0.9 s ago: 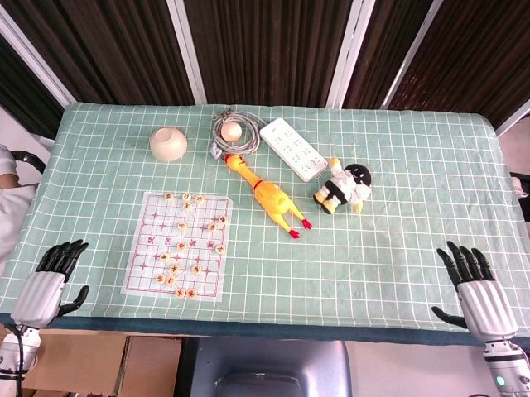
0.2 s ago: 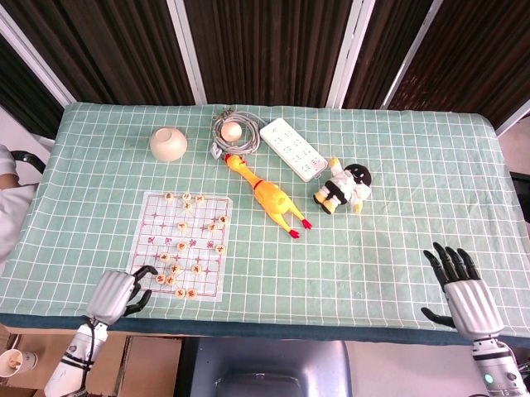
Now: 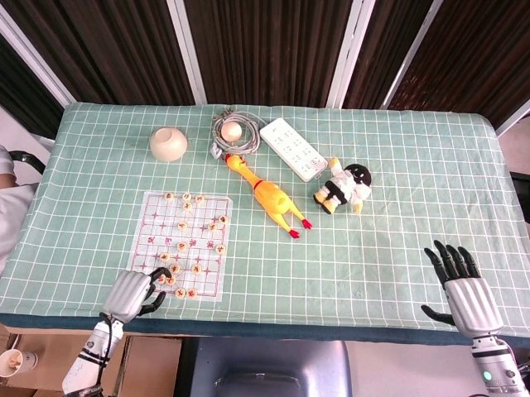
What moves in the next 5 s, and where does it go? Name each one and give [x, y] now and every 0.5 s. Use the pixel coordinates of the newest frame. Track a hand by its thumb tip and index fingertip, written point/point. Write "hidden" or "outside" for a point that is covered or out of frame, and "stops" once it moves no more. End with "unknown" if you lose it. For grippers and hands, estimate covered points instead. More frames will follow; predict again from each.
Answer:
round wooden chess piece with red character: [191, 294] [191, 294] [191, 294] [191, 294] [191, 294] [189, 289] [180, 268] [176, 265] stops
left robot hand: [164, 292]/[171, 277] [181, 301]/[188, 285] [185, 303]/[193, 287] [188, 303]/[195, 289] [190, 299]/[194, 288] [188, 295]/[192, 284] [179, 275]/[181, 262] [174, 271]/[176, 260] [172, 272]/[176, 261] [160, 272]/[165, 249] [153, 271]/[159, 242]

